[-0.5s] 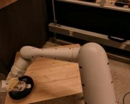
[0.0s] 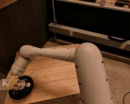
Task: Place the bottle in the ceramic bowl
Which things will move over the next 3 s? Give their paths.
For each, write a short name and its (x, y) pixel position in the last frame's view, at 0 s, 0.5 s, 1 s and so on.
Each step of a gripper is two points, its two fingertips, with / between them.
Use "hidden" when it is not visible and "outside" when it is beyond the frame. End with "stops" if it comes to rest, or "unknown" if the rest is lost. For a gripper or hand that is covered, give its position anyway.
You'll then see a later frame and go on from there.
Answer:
clear plastic bottle with white cap: (13, 85) (15, 85) (16, 86) (16, 86) (16, 87) (16, 87) (14, 88)
robot's right gripper: (6, 86)/(6, 84) (7, 87)/(7, 85) (9, 88)/(9, 86) (10, 89)/(9, 87) (10, 92)/(8, 83) (12, 92)/(9, 82) (11, 93)/(8, 83)

